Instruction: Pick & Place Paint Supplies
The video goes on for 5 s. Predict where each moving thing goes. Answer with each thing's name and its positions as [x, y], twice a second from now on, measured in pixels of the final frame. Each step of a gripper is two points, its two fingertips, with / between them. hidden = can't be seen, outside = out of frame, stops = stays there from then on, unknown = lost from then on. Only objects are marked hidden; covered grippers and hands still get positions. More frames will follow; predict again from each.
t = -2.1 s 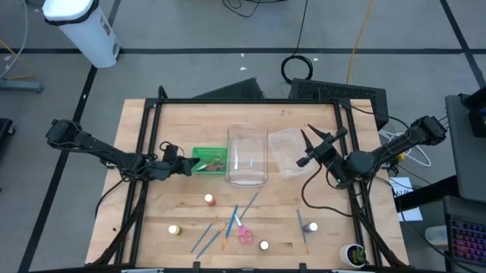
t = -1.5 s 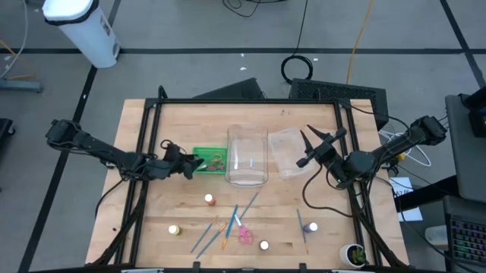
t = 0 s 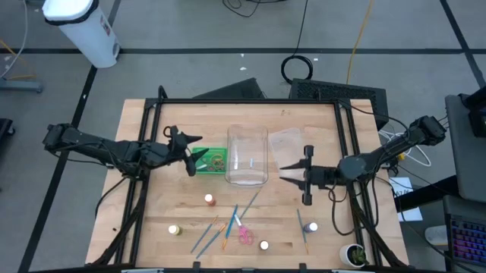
robot's left gripper: [203, 137]/[209, 148] [204, 135]/[210, 147] [212, 133]/[218, 146] [218, 140]/[222, 154] [224, 167]/[221, 181] [237, 214]/[230, 229] [249, 229]/[240, 241] [253, 235]/[244, 246] [251, 230]/[243, 241] [260, 209]/[257, 221] [255, 197]/[254, 213]
robot's right gripper: [280, 175]/[281, 168] [280, 181]/[279, 174] [285, 189]/[283, 182] [285, 189]/[283, 182] [284, 189]/[283, 182] [285, 189]/[283, 182] [284, 190]/[282, 183] [284, 190]/[282, 183] [284, 190]/[282, 183] [284, 190]/[283, 182] [280, 200]/[278, 193]

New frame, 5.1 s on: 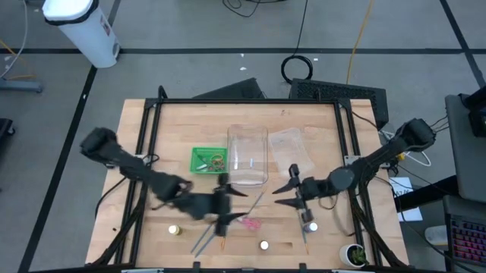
pink-handled scissors: [248, 223] [248, 223] [249, 224] [250, 225] [250, 214] [250, 201] [250, 191] [249, 180] [229, 167] [208, 160] [211, 166]
robot's left gripper: [248, 196]/[247, 212] [223, 183]/[226, 198] [224, 176]/[228, 191] [225, 176]/[229, 192] [225, 177]/[229, 192] [230, 180]/[234, 193] [233, 172]/[238, 184] [235, 178]/[236, 179] [223, 170]/[223, 170] [198, 164]/[199, 164] [200, 167]/[200, 167]
robot's right gripper: [275, 201]/[273, 194] [256, 211]/[256, 205] [256, 223]/[256, 217] [261, 214]/[261, 212] [260, 210]/[260, 210] [258, 188]/[258, 188] [259, 173]/[259, 173] [258, 173]/[259, 173] [263, 190]/[267, 180] stops

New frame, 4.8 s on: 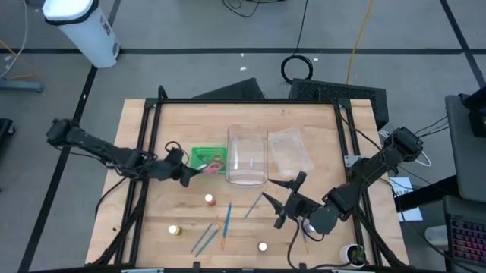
purple paint bottle: [310, 227] [310, 227] [310, 227] [310, 227] [310, 227] [310, 227] hidden [310, 227] [309, 229] [312, 203] hidden
robot's left gripper: [200, 171]/[200, 171] [205, 163]/[205, 163] [199, 160]/[199, 160] [205, 170]/[205, 170] [203, 165]/[207, 167] [202, 153]/[204, 157] [194, 146]/[197, 153] [192, 143]/[195, 150] stops
robot's right gripper: [263, 192]/[269, 180] [263, 192]/[269, 180] [263, 192]/[269, 181] [263, 192]/[269, 181] [263, 192]/[269, 181] [265, 197]/[270, 185] [281, 242]/[276, 229] [309, 228]/[306, 216] [312, 229]/[309, 218] [312, 226]/[309, 215] [318, 197]/[323, 188]

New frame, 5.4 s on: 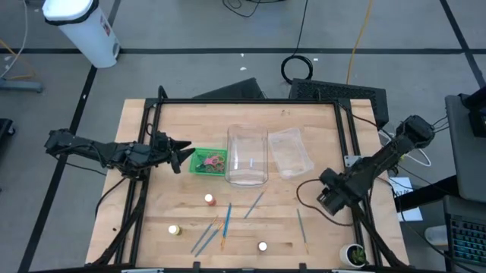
purple paint bottle: hidden hidden [345, 191] [345, 192] [345, 192] [345, 193] [347, 199] [348, 206] hidden hidden hidden
robot's right gripper: [329, 188]/[335, 182] [319, 197]/[324, 190] [343, 186]/[344, 184] [346, 183]/[346, 183] [347, 190]/[347, 190] [328, 198]/[328, 198] [343, 171]/[343, 171] [346, 192]/[346, 192] [341, 209]/[341, 209] [357, 212]/[357, 212] [334, 215]/[334, 215]

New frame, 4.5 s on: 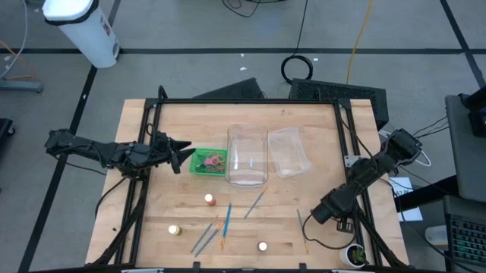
purple paint bottle: hidden hidden hidden hidden hidden hidden hidden [252, 185] [250, 177] [250, 175] [250, 172]
robot's left gripper: [192, 142]/[195, 149] [192, 142]/[195, 149] [192, 142]/[195, 149] [192, 142]/[195, 149] [192, 142]/[195, 149] [192, 142]/[195, 149] [192, 139]/[195, 144] [201, 138]/[204, 144] [232, 157]/[233, 172] [251, 164]/[252, 181] [250, 162]/[252, 175]
robot's right gripper: [357, 212]/[357, 212] [334, 215]/[334, 215] [332, 203]/[332, 198] [348, 203]/[345, 188] [343, 204]/[342, 200] [304, 215]/[303, 209] [254, 203]/[254, 197] [245, 186]/[245, 180] [244, 180]/[244, 175] stops

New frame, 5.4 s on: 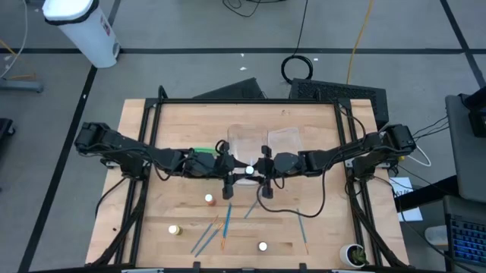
purple paint bottle: [250, 171] [242, 158] [249, 144] [251, 140] [251, 140] stops
red paint bottle: [210, 199] [210, 199] [210, 199] [210, 199] [210, 199] [210, 199] [210, 200] [210, 201] [213, 197] [226, 178] [226, 174]
robot's left gripper: [250, 164]/[251, 171] [240, 141]/[240, 142] [236, 131]/[236, 132] [235, 158]/[235, 167] [204, 194]/[203, 208] [198, 191]/[199, 204] [206, 197]/[206, 209] [215, 197]/[215, 210] [219, 195]/[219, 201] [232, 174]/[232, 181] [232, 171]/[232, 177]
robot's right gripper: [244, 178]/[245, 172] [257, 173]/[258, 162] [259, 168]/[260, 157] [259, 167]/[260, 157] [259, 167]/[260, 157] [258, 167]/[260, 157] [258, 167]/[260, 157] [258, 167]/[260, 157] [257, 165]/[259, 155] [246, 166]/[246, 155] [225, 174]/[225, 163]

